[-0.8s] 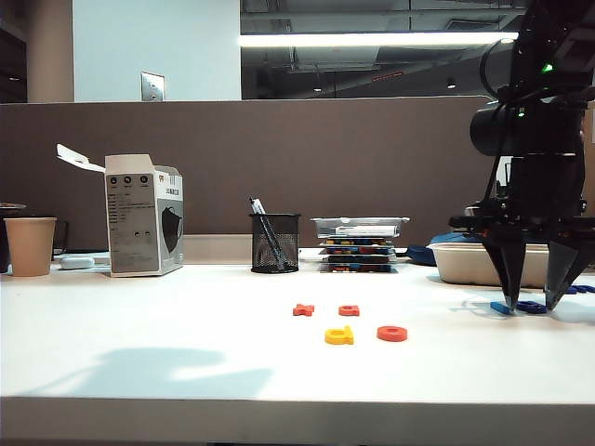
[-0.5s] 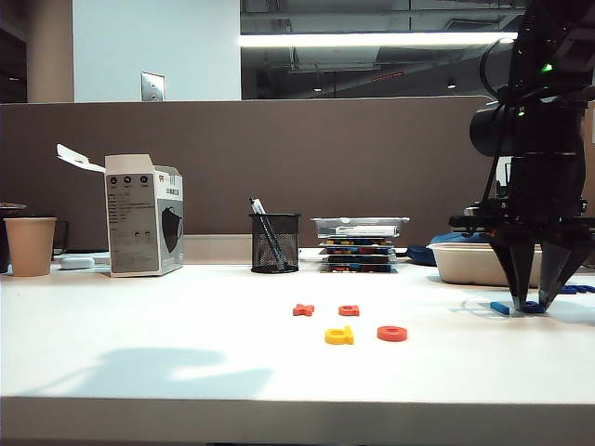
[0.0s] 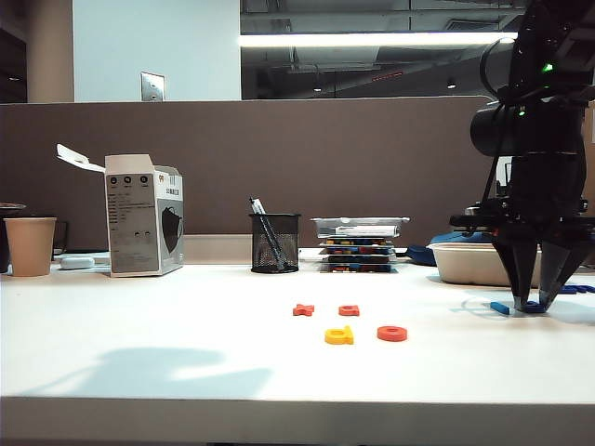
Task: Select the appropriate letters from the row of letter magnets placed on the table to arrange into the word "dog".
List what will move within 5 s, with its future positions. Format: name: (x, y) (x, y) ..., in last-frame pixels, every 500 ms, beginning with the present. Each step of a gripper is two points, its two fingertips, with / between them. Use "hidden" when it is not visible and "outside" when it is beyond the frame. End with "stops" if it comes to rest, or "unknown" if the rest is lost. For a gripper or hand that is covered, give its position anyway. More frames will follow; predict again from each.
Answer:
dark blue letter g magnet: (531, 307) (531, 306) (545, 287) (532, 277) (489, 305) (467, 327) (456, 332) (446, 335) stops
robot's right gripper: (525, 311)/(543, 311) (525, 311)/(543, 311) (535, 291)/(555, 291) (536, 274)/(557, 274) (469, 295)/(491, 296) (462, 326)/(485, 329) (444, 327)/(467, 331) (435, 328)/(458, 332) (428, 327)/(468, 335) (420, 270)/(469, 281) (479, 143)/(482, 144)

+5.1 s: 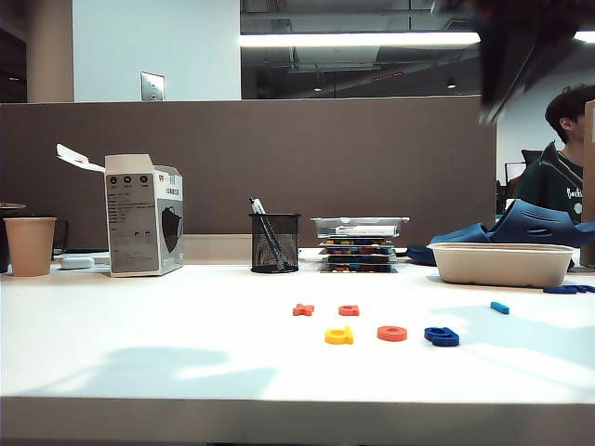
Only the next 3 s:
robot's right gripper: (488, 121)/(493, 121) outside outside outside outside outside outside

